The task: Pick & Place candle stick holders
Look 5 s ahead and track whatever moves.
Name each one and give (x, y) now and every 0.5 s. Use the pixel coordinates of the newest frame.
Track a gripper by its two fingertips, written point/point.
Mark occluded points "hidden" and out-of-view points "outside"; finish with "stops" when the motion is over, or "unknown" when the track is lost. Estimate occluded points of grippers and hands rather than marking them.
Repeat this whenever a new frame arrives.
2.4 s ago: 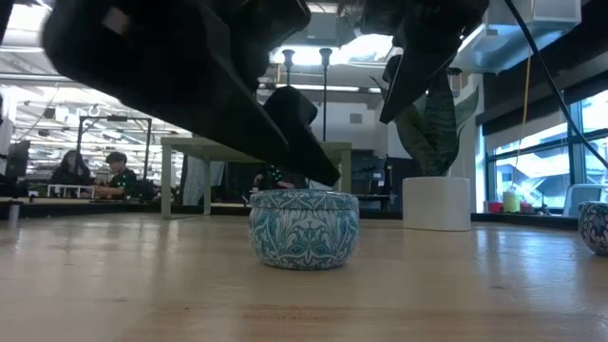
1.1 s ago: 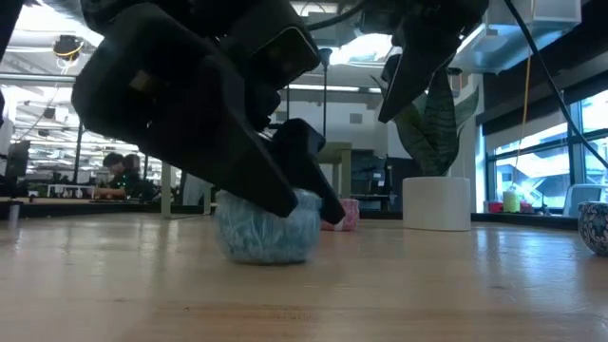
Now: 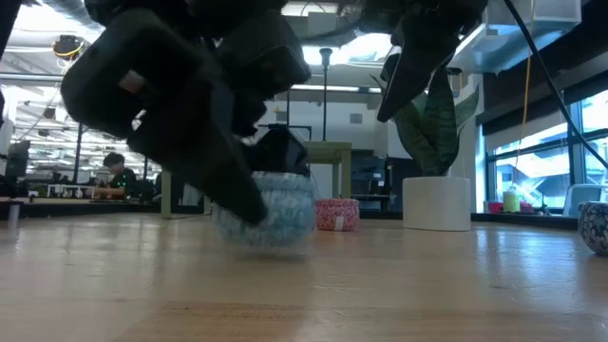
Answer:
teal patterned candle tin: (264, 209) (261, 135) (253, 100) (247, 117) (245, 129) stops
robot's left gripper: (304, 228)/(260, 219) (288, 118)/(281, 112) (259, 106)/(272, 110) (247, 121)/(265, 125) (244, 134)/(262, 138) (248, 127)/(268, 131) (263, 100)/(283, 101) (235, 52)/(247, 39) (209, 65)/(217, 49) stops
robot's right gripper: (389, 105)/(381, 121) (385, 104)/(378, 120) (384, 103)/(377, 119) (383, 102)/(375, 119) (383, 102)/(375, 118) (383, 102)/(375, 118) (377, 97)/(370, 115) (379, 99)/(370, 115) (348, 140)/(350, 142) (336, 175)/(345, 173) (322, 199)/(337, 198)

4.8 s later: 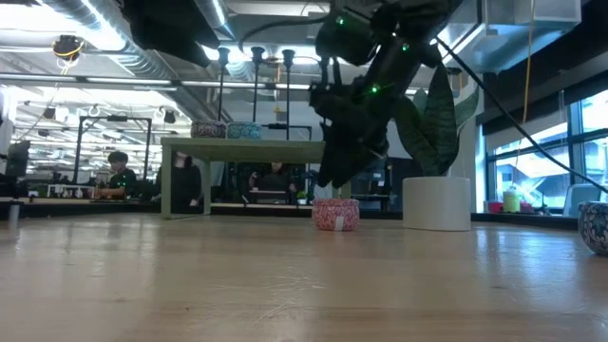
pink patterned candle tin: (335, 215) (335, 211) (334, 214) (331, 212) (329, 212) (327, 214) (326, 215) (326, 215) (325, 215) (324, 214) (317, 198)
robot's right gripper: (319, 185)/(334, 186) (324, 201)/(339, 199) (325, 198)/(339, 193) (324, 206)/(339, 201) (322, 204)/(334, 201) (313, 186)/(323, 185) (324, 191)/(333, 187) (314, 197)/(331, 198) (314, 202)/(331, 203) (320, 210)/(334, 209) (320, 208)/(334, 210)

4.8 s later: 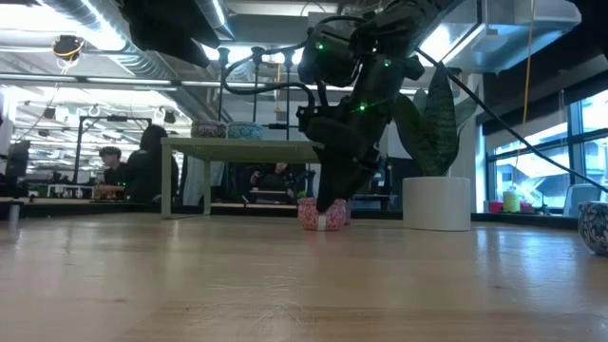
pink patterned candle tin: (322, 214) (309, 175) (295, 136) (283, 119) (277, 131) stops
robot's right gripper: (320, 210)/(334, 210) (310, 171)/(323, 177) (281, 95)/(299, 98) (279, 104)/(296, 108) (278, 123)/(296, 123) (285, 110)/(300, 108) (354, 37)/(358, 50) (553, 48)/(539, 61) outside/(595, 102) (595, 73)/(565, 100) outside/(602, 152)

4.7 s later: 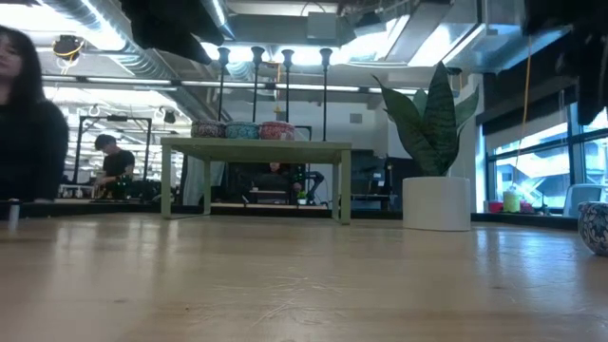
dark blue floral candle tin: (601, 228) (601, 228) (601, 228) (602, 228) (602, 229) (601, 229) (579, 212) (460, 138) (340, 64) (326, 99) (324, 121)
robot's right gripper: outside/(584, 125) outside/(600, 167) outside/(602, 193) outside outside/(605, 222) outside/(598, 226) outside/(599, 222) (472, 154)/(467, 176) (329, 47)/(344, 62) (314, 86)/(331, 94) (312, 118)/(328, 125)

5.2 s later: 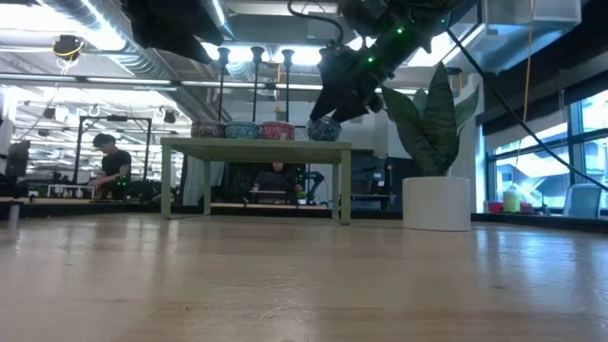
robot's left gripper: (211, 61)/(221, 44) (211, 61)/(221, 44) (211, 61)/(221, 44) (211, 61)/(221, 44) (211, 62)/(220, 43) (213, 60)/(223, 40) (213, 59)/(223, 40) (213, 55)/(224, 38) (185, 17)/outside (171, 7)/(170, 2) (157, 24)/(155, 21)
robot's right gripper: (312, 119)/(328, 125) (312, 119)/(328, 124) (310, 115)/(326, 121) (328, 89)/(338, 95) (347, 114)/(348, 115) (342, 130)/(343, 130) (335, 129)/(336, 129) (342, 89)/(343, 89) outside (430, 4)/(429, 6) (460, 44)/(458, 45)

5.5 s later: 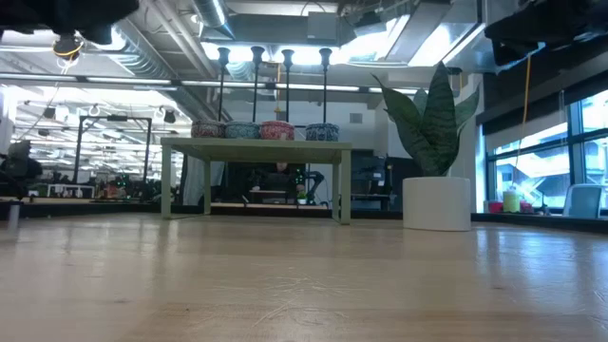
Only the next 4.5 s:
robot's left gripper: (139, 8)/(135, 5) (148, 26)/(145, 25) (162, 51)/(161, 50) (165, 61)/(164, 60) (165, 64)/(164, 62) (165, 82)/(163, 81) (165, 87)/(162, 86) stops
robot's right gripper: (488, 31)/(485, 33) (493, 39)/(490, 40) (494, 50)/(491, 51) (500, 47)/(497, 48) (487, 72)/(485, 73) (474, 82)/(472, 83) stops

